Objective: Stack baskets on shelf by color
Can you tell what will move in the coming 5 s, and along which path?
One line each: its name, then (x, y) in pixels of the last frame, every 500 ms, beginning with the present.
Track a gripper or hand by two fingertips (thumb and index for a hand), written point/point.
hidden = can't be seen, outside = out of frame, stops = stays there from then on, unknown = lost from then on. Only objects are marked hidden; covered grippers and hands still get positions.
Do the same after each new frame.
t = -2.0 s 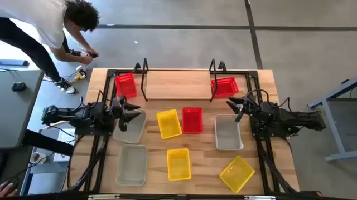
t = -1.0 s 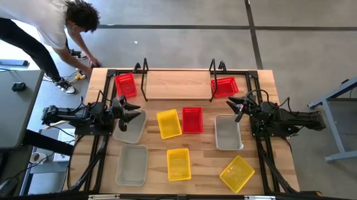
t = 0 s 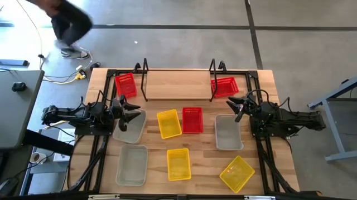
hand on the left: (58, 10)/(55, 16) (115, 7)/(113, 12) outside outside outside outside outside outside outside outside outside
robot's right gripper: (226, 101)/(228, 98) (226, 101)/(228, 98) (226, 101)/(228, 98) (229, 97)/(230, 95) (234, 89)/(234, 87) (216, 98)/(217, 95) (202, 117)/(202, 112) (194, 129)/(194, 123) (193, 135)/(193, 130) (194, 135)/(194, 134) (193, 134)/(193, 134)

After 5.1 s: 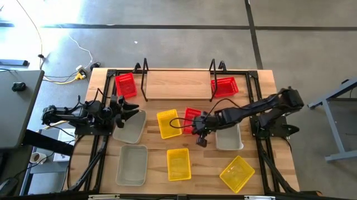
red plastic basket: (192, 121) (195, 103) (196, 96) (197, 89) (197, 83) stops
robot's left gripper: (139, 107)/(139, 111) (139, 107)/(139, 111) (139, 105)/(139, 109) (139, 105)/(139, 109) (139, 106)/(139, 110) (139, 106)/(139, 110) (139, 106)/(140, 110) (139, 106)/(140, 110) (138, 107)/(138, 111) (135, 110)/(135, 115) (128, 120)/(127, 126)
robot's right gripper: (193, 132)/(193, 132) (195, 115)/(195, 115) (198, 96)/(198, 96) (199, 94)/(199, 94) (199, 96)/(199, 96) (199, 95)/(199, 95) (198, 94)/(198, 93) (198, 95)/(199, 91) (197, 95)/(198, 90) (194, 94)/(196, 89) (190, 95)/(192, 90)

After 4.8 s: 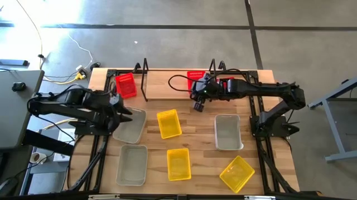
grey plastic basket: (130, 125) (130, 125) (130, 125) (130, 125) (130, 125) (130, 125) (130, 124) (129, 124) (132, 120) (139, 108) (146, 91)
robot's left gripper: (132, 115)/(132, 121) (122, 127)/(121, 133) (117, 133)/(116, 139) (120, 135)/(118, 141) (122, 136)/(120, 142) (122, 137)/(120, 142) (121, 140)/(121, 140) (120, 140)/(120, 140) (123, 137)/(123, 137) (127, 128)/(127, 128) (138, 104)/(138, 104)

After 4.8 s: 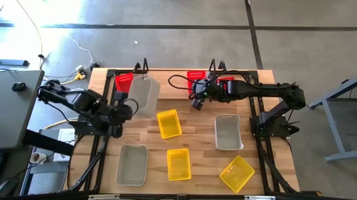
grey plastic basket: (142, 97) (151, 83) (157, 76) (158, 78) (157, 80) stops
robot's left gripper: (133, 114)/(133, 114) (145, 94)/(145, 94) (150, 92)/(150, 92) (151, 93)/(151, 93) (152, 95)/(152, 95) (151, 95)/(151, 95) (153, 91)/(153, 94) (154, 86)/(154, 91) (150, 90)/(150, 95) (147, 101)/(146, 106) (147, 101)/(146, 106)
robot's right gripper: (193, 91)/(195, 87) (195, 85)/(199, 80) (202, 72)/(206, 69) (206, 67)/(210, 64) (208, 61)/(212, 58) (209, 57)/(214, 53) (208, 61)/(212, 58) (195, 86)/(198, 82) (190, 118)/(191, 114) (195, 145)/(197, 141) (213, 168)/(215, 163)

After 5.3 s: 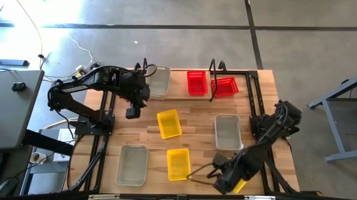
yellow plastic basket: (237, 174) (237, 174) (236, 174) (230, 173) (219, 166) (202, 132) (185, 98) (178, 83) (179, 80) stops
robot's left gripper: (147, 101)/(146, 106) (147, 101)/(146, 106) (147, 101)/(146, 106) (147, 99)/(147, 104) (147, 99)/(147, 104) (147, 99)/(147, 104) (146, 93)/(146, 98) (146, 92)/(146, 98) stops
robot's right gripper: (221, 179)/(224, 174) (226, 187)/(230, 183) (227, 188)/(230, 184) (227, 194)/(227, 194) (214, 181)/(214, 181) (195, 142)/(195, 142) (185, 109)/(185, 109) (181, 94)/(181, 94) (182, 92)/(182, 92) (185, 90)/(185, 90) (188, 90)/(188, 90)

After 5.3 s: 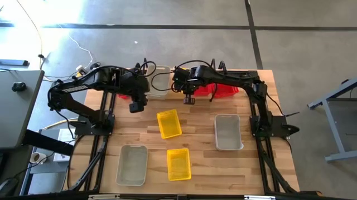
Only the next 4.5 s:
robot's right gripper: (186, 91)/(186, 91) (184, 93)/(184, 93) (184, 94)/(184, 94) (183, 95)/(183, 92) (183, 94)/(183, 91) (188, 97)/(189, 94) (203, 106)/(205, 102) (224, 117)/(227, 114) (233, 126)/(237, 124) (239, 130)/(242, 129)

